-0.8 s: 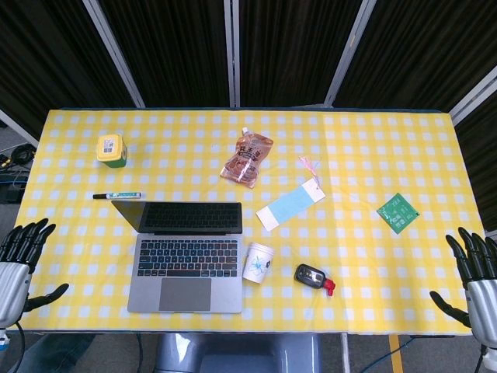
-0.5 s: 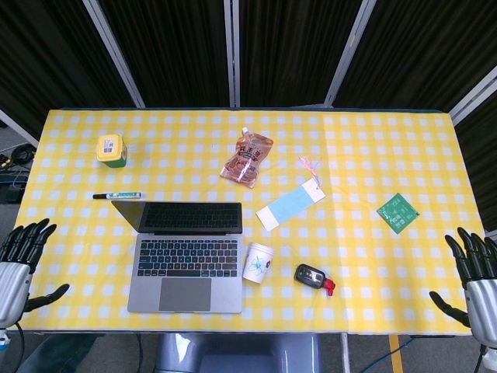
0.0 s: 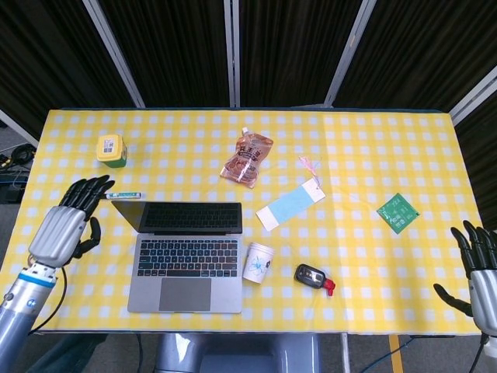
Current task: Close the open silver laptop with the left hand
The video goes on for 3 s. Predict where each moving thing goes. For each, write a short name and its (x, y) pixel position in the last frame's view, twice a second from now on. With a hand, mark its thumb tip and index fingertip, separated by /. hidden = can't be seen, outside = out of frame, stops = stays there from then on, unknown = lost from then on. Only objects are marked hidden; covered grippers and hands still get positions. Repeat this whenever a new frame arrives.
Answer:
silver laptop: (186, 256) (186, 256) (186, 260) (186, 269) (186, 273) stops
left robot hand: (93, 218)/(114, 182) (142, 204)/(165, 190) (160, 202)/(183, 205) (158, 215)/(181, 225) (157, 246)/(176, 261) (162, 274)/(178, 289) (171, 289)/(186, 302)
right robot hand: (435, 285)/(452, 228) (442, 280)/(462, 223) (444, 277)/(464, 221) stops

